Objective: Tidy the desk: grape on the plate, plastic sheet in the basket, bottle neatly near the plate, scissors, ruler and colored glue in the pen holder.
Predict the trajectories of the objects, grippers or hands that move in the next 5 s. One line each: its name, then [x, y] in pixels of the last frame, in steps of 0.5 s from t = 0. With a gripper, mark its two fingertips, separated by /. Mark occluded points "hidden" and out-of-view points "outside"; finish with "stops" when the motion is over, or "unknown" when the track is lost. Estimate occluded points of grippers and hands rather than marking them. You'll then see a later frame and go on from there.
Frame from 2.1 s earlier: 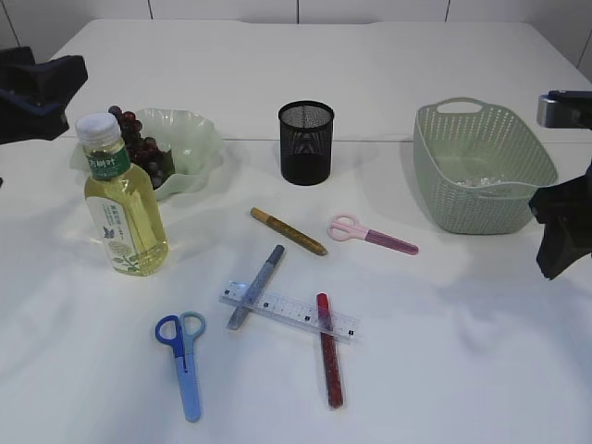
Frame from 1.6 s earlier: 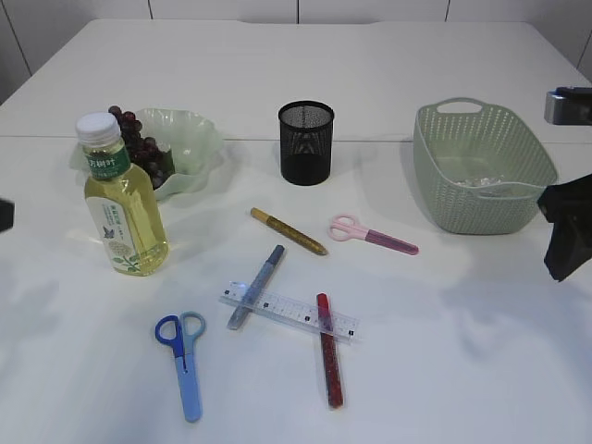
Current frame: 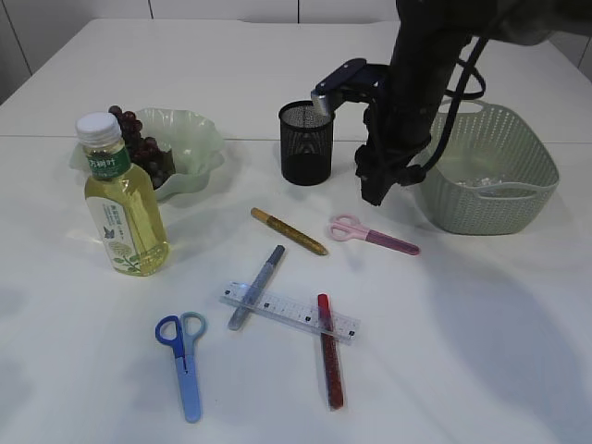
pink scissors: [371, 235] [371, 235] [371, 235] [371, 235] [371, 235] [371, 238] [364, 229] [345, 175] [325, 122] [309, 72] [303, 58]
right gripper: [373, 203]/[377, 191] [367, 221]/[374, 208] [361, 236]/[369, 221] [361, 246]/[368, 229] [360, 248]/[367, 231] [360, 251]/[367, 236] [358, 238]/[362, 227] [340, 183]/[340, 172] [321, 128]/[319, 117] [304, 78]/[300, 67] [297, 65]/[296, 53]

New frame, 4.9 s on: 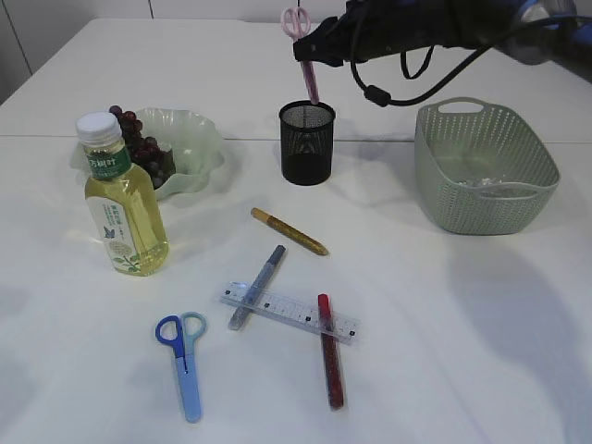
pink scissors: [303, 51] [302, 82] [307, 143] [307, 145] [307, 145] [307, 145] hidden hidden hidden [307, 145] [307, 145]
right gripper: [298, 58]/[297, 46] [296, 84]/[295, 73] [297, 84]/[297, 74] [341, 89]/[364, 87] [352, 36]/[382, 38] [247, 179]/[285, 169] [173, 324]/[214, 309] [165, 359]/[204, 343] [169, 367]/[206, 351] [173, 373]/[207, 358] [176, 374]/[202, 362]

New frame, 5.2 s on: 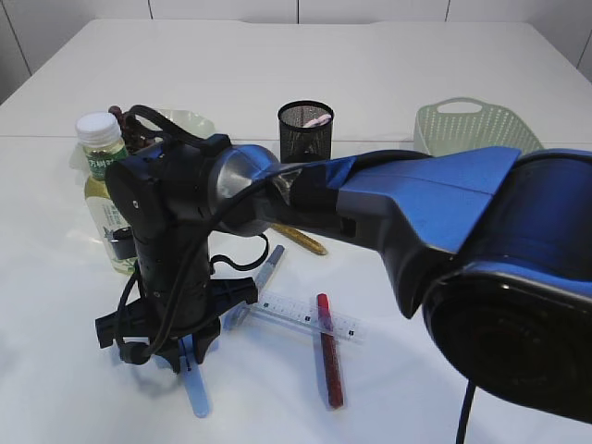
blue scissors: [186, 358] [189, 348] [240, 232] [289, 118] [311, 50] [312, 36] [310, 54] [298, 89] [302, 135] [305, 146] [305, 146]
right gripper: [179, 373]/[200, 363] [182, 364]/[203, 352] [234, 242]/[250, 234] [285, 122]/[296, 117] [307, 54]/[309, 43] [308, 46]/[308, 34] [305, 62]/[306, 51] [300, 72]/[301, 62] [297, 65]/[299, 53] outside outside

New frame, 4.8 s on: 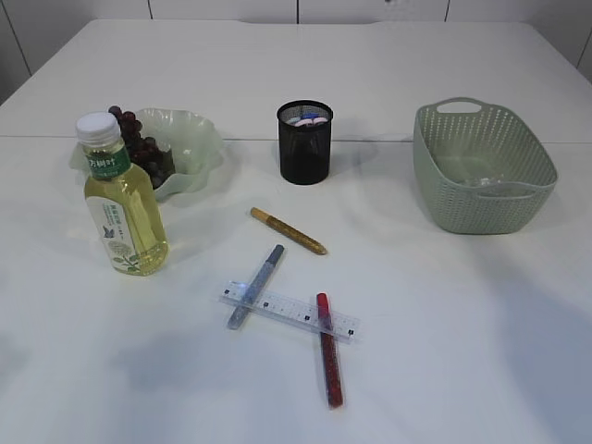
clear plastic ruler: [290, 312] [290, 312] [290, 312] [290, 312] [290, 312] [290, 312] [289, 312] [289, 312] [284, 274] [297, 119] [310, 21]
right gripper: outside [325, 257]/[305, 235] [293, 289]/[281, 268] [270, 314]/[265, 293] [266, 324]/[264, 301] [269, 329]/[268, 305] [272, 333]/[272, 309] [272, 327]/[272, 310] [268, 285]/[268, 272] [283, 118]/[281, 108] [293, 12]/[292, 2]

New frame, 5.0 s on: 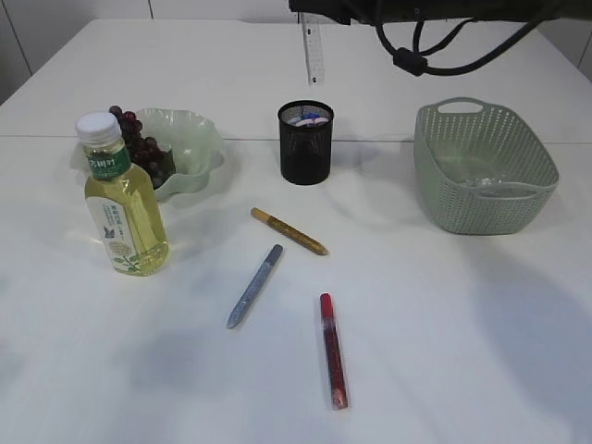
clear plastic ruler: [310, 20] [307, 27] [302, 45] [299, 77] [299, 113] [302, 137] [302, 137] [302, 137] hidden hidden [302, 137]
right gripper: [293, 10]/[292, 1] [293, 29]/[293, 18] [292, 47]/[292, 36] [289, 56]/[290, 46] [287, 60]/[287, 49] [295, 57]/[297, 44] [290, 72]/[313, 63] [287, 115]/[316, 106] [285, 161]/[310, 149] [284, 206]/[304, 192] [290, 229]/[305, 212]

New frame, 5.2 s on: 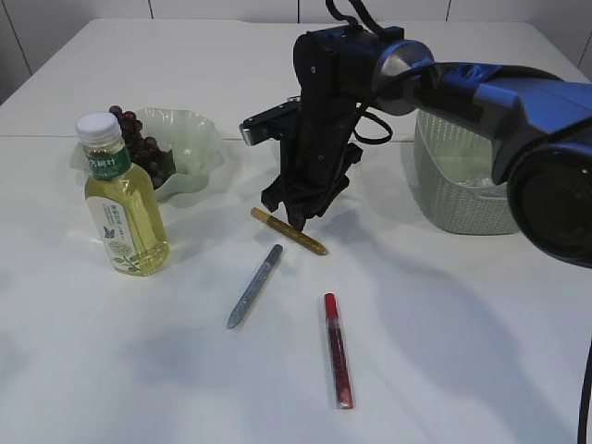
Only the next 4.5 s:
gold glitter glue pen: [289, 231] [289, 231] [289, 231] [292, 229] [294, 226] [288, 198] [305, 175] [351, 191] [355, 139] [356, 86]
right gripper: [296, 231]/[307, 214] [298, 242]/[308, 223] [301, 253]/[312, 234] [304, 251]/[312, 237] [305, 248]/[312, 238] [299, 222]/[307, 212] [317, 202]/[327, 191] [369, 221]/[379, 210] [367, 174]/[371, 162] [364, 126]/[362, 113]

